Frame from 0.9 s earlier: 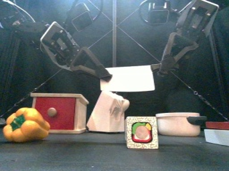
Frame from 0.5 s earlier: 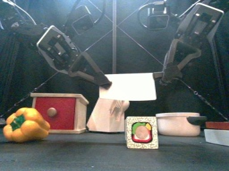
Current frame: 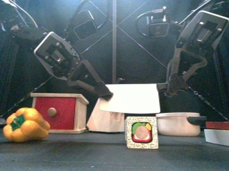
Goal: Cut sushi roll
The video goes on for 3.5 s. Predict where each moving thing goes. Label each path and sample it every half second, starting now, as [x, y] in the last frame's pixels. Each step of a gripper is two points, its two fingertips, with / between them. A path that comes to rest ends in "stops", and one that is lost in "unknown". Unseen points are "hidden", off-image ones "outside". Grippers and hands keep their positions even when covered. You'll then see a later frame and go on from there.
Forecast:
toy cleaver with white blade: [134, 97] [134, 100] [134, 103] [133, 109] [131, 119] [130, 120] [130, 116] [130, 113]
robot's left gripper: [98, 88]/[98, 88] [98, 92]/[98, 92] [98, 94]/[98, 94] [97, 100]/[96, 100] [95, 110]/[94, 110] [95, 115]/[95, 115] [97, 116]/[97, 116] [101, 99]/[101, 99]
robot's right gripper: [172, 87]/[170, 90] [173, 91]/[171, 94] [174, 95]/[172, 97] [174, 102]/[172, 104] [173, 110]/[171, 112] [170, 114]/[169, 115] [166, 115]/[165, 115] [162, 96]/[161, 98]

